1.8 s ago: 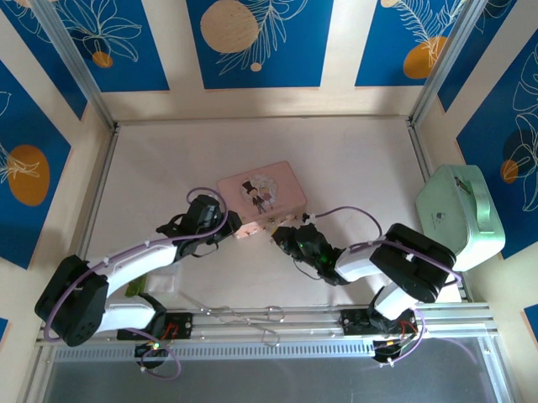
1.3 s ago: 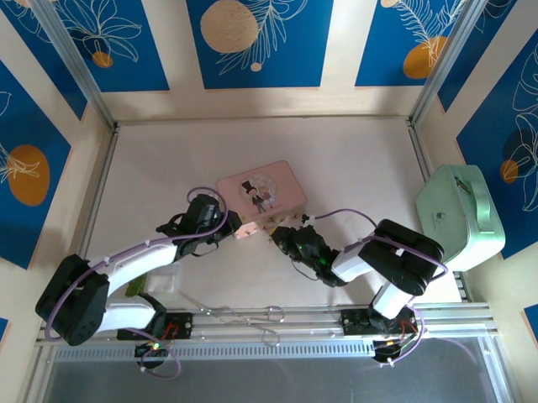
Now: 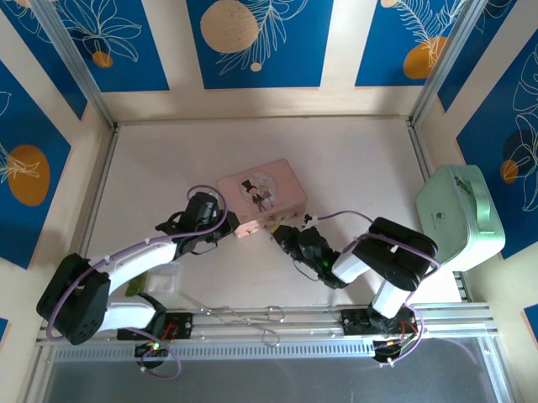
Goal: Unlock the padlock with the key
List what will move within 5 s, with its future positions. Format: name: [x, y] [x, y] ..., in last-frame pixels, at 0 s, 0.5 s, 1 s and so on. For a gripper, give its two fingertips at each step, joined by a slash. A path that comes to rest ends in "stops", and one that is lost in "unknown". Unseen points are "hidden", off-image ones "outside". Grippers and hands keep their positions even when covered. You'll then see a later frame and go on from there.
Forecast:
robot's right gripper: [277, 228]/[278, 229] [278, 224]/[279, 225] [278, 222]/[279, 223] [278, 218]/[278, 219] [279, 217]/[280, 218] [278, 218]/[279, 219] [279, 221]/[280, 222] [283, 226]/[284, 227] [291, 218]/[298, 224] [289, 214]/[298, 215] [272, 216]/[286, 215]

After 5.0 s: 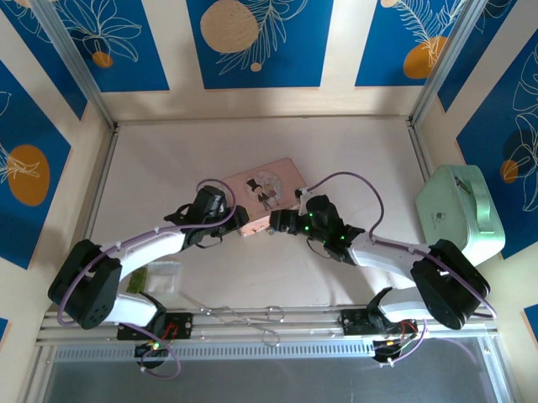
robot's right gripper: [272, 215]/[287, 214] [277, 228]/[293, 228] [275, 234]/[288, 234] [273, 230]/[286, 229] [271, 226]/[285, 225] [269, 226]/[281, 224] [271, 229]/[274, 228] [275, 229]/[275, 229] stops

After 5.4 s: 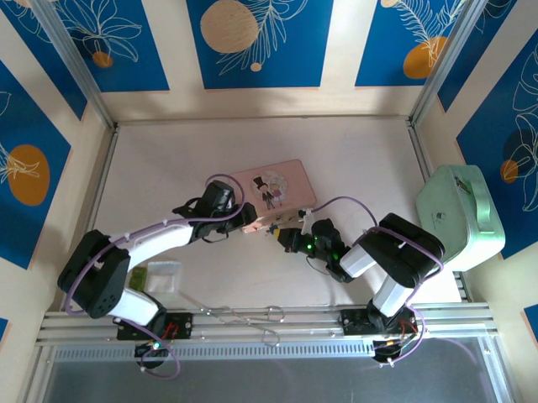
small blue padlock: [275, 228] [276, 228] [279, 227] [281, 227] [281, 225] [285, 224] [289, 225] [288, 229] [286, 233] [276, 255] [264, 263]
small silver key: [268, 233] [270, 233] [272, 233] [275, 232] [276, 231] [280, 229] [283, 231] [283, 236] [281, 243] [273, 264] [263, 272]
robot's left gripper: [239, 222]/[254, 216] [239, 221]/[253, 215] [240, 221]/[253, 215] [240, 221]/[253, 215] [240, 221]/[252, 215] [238, 219]/[250, 213] [236, 215]/[249, 209] [234, 208]/[248, 202] [226, 210]/[240, 205] [226, 221]/[239, 216] [230, 220]/[242, 215]
robot's right gripper: [278, 231]/[278, 231] [281, 231]/[281, 231] [284, 231]/[284, 231] [286, 231]/[286, 231] [286, 230]/[286, 230] [290, 228]/[290, 228] [295, 230]/[295, 230] [293, 233]/[294, 233] [291, 237]/[291, 237] [282, 257]/[282, 257] [270, 263]/[270, 263]

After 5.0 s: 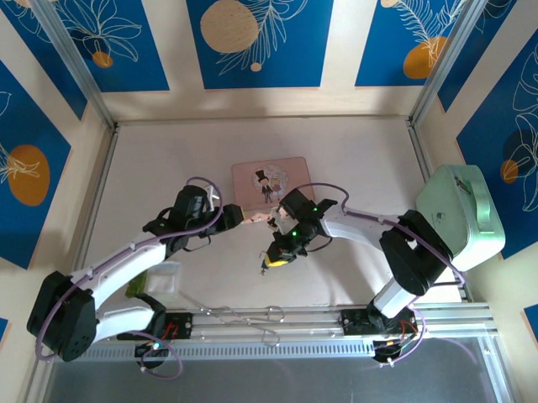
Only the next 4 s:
robot's left gripper: [230, 220]/[242, 215] [233, 226]/[245, 221] [233, 225]/[246, 221] [225, 195]/[242, 192] [161, 183]/[195, 183] [147, 194]/[176, 192] [153, 195]/[182, 194] stops
robot's right gripper: [270, 263]/[270, 263] [270, 266]/[270, 266] [273, 264]/[280, 265] [292, 215]/[306, 214] [328, 208]/[358, 208] [351, 189]/[381, 193] [347, 189]/[374, 190] stops

